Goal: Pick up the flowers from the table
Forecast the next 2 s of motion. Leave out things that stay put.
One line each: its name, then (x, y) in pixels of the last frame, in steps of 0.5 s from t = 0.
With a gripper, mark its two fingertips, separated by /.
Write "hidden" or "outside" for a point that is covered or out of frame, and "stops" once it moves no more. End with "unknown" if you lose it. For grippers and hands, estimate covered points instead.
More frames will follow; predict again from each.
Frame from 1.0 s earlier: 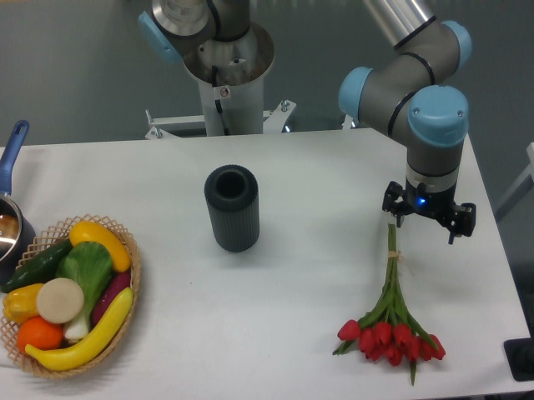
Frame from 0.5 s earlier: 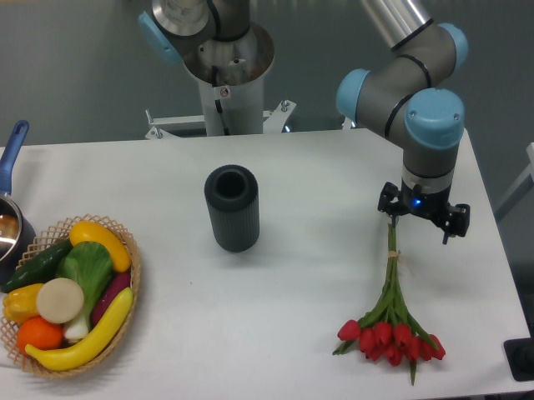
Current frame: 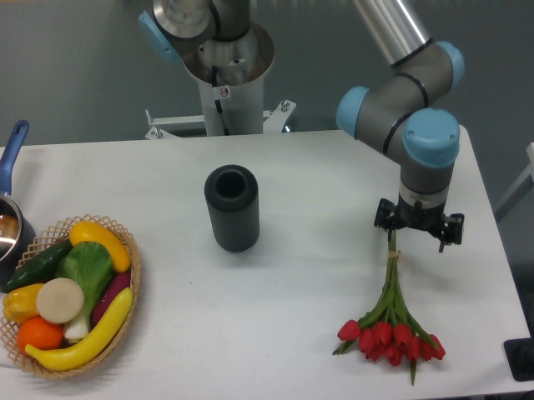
red tulip bouquet: (392, 315) (392, 315) (392, 315) (399, 307) (415, 289)
gripper: (440, 246)/(393, 237) (425, 271)/(380, 262) (414, 295)/(370, 288) (390, 296)/(390, 296) (425, 272)/(425, 272)

